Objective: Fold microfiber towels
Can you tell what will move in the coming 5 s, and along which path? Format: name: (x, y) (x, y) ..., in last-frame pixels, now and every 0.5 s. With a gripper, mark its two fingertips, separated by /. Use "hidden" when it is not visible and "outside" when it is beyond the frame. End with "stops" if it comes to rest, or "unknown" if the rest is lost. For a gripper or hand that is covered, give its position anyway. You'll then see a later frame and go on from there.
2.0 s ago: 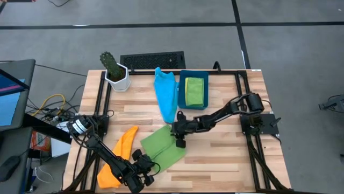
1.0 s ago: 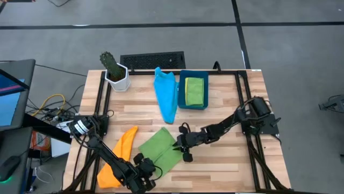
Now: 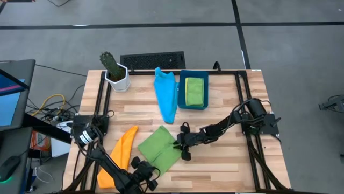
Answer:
robot's left gripper: (155, 167)/(155, 167) (152, 169)/(152, 169) (152, 170)/(152, 170) (151, 165)/(151, 165) (147, 165)/(147, 165) (136, 148)/(137, 149) (141, 152)/(146, 153) (133, 146)/(137, 146) (136, 149)/(140, 149) (138, 147)/(142, 147) (138, 146)/(141, 146)
robot's right gripper: (174, 148)/(174, 144) (172, 146)/(172, 142) (171, 148)/(170, 144) (171, 148)/(171, 144) (171, 148)/(171, 144) (167, 133)/(168, 128) (165, 128)/(167, 120) (164, 125)/(167, 118) (163, 127)/(165, 120) (162, 130)/(164, 124) (162, 130)/(164, 124)

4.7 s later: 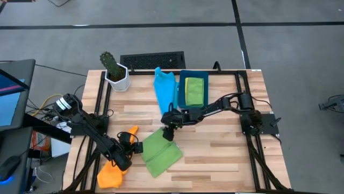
green microfiber towel: (159, 152) (160, 151) (162, 150) (164, 150) (165, 154) (165, 157) (166, 159) (166, 160) (165, 162) stops
robot's left gripper: (138, 147)/(142, 147) (139, 145)/(140, 145) (141, 143)/(141, 143) (143, 144)/(143, 144) (149, 153)/(149, 153) (152, 160)/(152, 160) (154, 166)/(154, 166) (156, 172)/(156, 172) (157, 173)/(157, 173) (157, 174)/(157, 174) (159, 175)/(159, 175)
robot's right gripper: (163, 131)/(165, 124) (163, 130)/(165, 126) (166, 126)/(166, 126) (167, 125)/(167, 125) (173, 138)/(173, 138) (175, 144)/(175, 143) (177, 150)/(177, 148) (180, 153)/(180, 148) (168, 159)/(168, 153) (168, 158)/(168, 154) (174, 163)/(174, 160)

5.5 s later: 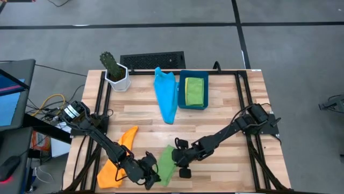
green microfiber towel: (167, 165) (167, 165) (167, 165) (167, 165) (168, 165) (167, 165) (168, 164) (171, 154) (183, 121) (193, 97) (195, 91)
robot's left gripper: (159, 178)/(161, 181) (162, 165)/(164, 167) (167, 176)/(167, 176) (165, 179)/(165, 179) (165, 180)/(165, 180) (165, 179)/(165, 179) (163, 174)/(163, 174) (158, 161)/(158, 161) (140, 124)/(140, 124) (137, 104)/(137, 104) (139, 99)/(139, 99)
robot's right gripper: (175, 165)/(175, 161) (167, 165)/(167, 161) (173, 168)/(173, 164) (174, 167)/(174, 163) (175, 154)/(176, 146) (174, 155)/(176, 146) (177, 152)/(178, 151) (178, 139)/(178, 138) (188, 108)/(188, 108) (199, 81)/(199, 81) (198, 79)/(198, 79)

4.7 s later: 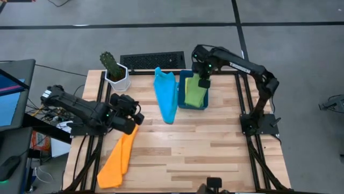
blue microfiber towel: (166, 94) (166, 94) (166, 94) (166, 94) (166, 94) (166, 94) (166, 94) (165, 97) (162, 108) (154, 133) (151, 141)
robot's left gripper: (139, 102)/(139, 102) (139, 98)/(139, 98) (138, 96)/(142, 99) (153, 98)/(155, 102) (172, 114)/(173, 119) (173, 116)/(174, 123) (171, 117)/(172, 123) (165, 126)/(165, 126) (155, 142)/(155, 142) (137, 172)/(137, 172) (133, 178)/(133, 178)
robot's right gripper: (201, 78)/(201, 78) (197, 79)/(197, 78) (192, 77)/(193, 70) (186, 87)/(186, 84) (201, 85)/(201, 81) (211, 81)/(211, 77) (211, 86)/(212, 82) (204, 99)/(204, 96) (187, 118)/(187, 114) (183, 133)/(181, 126) (171, 153)/(166, 144)

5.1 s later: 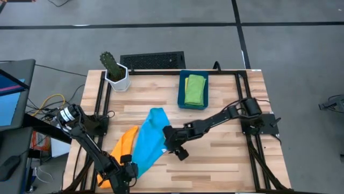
blue microfiber towel: (150, 141) (152, 141) (159, 139) (168, 128) (169, 104) (169, 121) (171, 136) (174, 151) stops
robot's left gripper: (133, 177)/(133, 177) (133, 175)/(133, 175) (141, 175)/(141, 175) (142, 133)/(142, 133) (136, 93)/(136, 93) (141, 128)/(141, 128) (143, 173)/(143, 173) (149, 168)/(149, 168) (151, 154)/(151, 154) (153, 148)/(153, 148) (152, 146)/(152, 146)
robot's right gripper: (169, 153)/(164, 144) (170, 148)/(167, 141) (174, 146)/(174, 145) (186, 115)/(186, 114) (192, 85)/(192, 85) (193, 117)/(193, 116) (194, 160)/(194, 159) (198, 160)/(199, 159) (195, 148)/(196, 147) (198, 144)/(199, 143) (197, 141)/(197, 140)

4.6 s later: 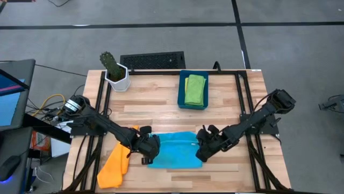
robot's left gripper: (154, 147)/(154, 147) (152, 145)/(152, 145) (153, 143)/(153, 144) (158, 142)/(159, 146) (157, 137)/(157, 140) (155, 136)/(154, 142) (156, 134)/(155, 140) (156, 133)/(155, 138) (155, 137)/(155, 137) (153, 139)/(153, 139) (151, 139)/(151, 139)
robot's right gripper: (198, 144)/(199, 143) (197, 141)/(197, 140) (196, 141)/(197, 139) (194, 141)/(197, 136) (197, 145)/(198, 139) (199, 149)/(199, 143) (199, 150)/(200, 144) (199, 150)/(200, 144) (199, 150)/(200, 143) (198, 149)/(199, 143) (197, 147)/(197, 141)

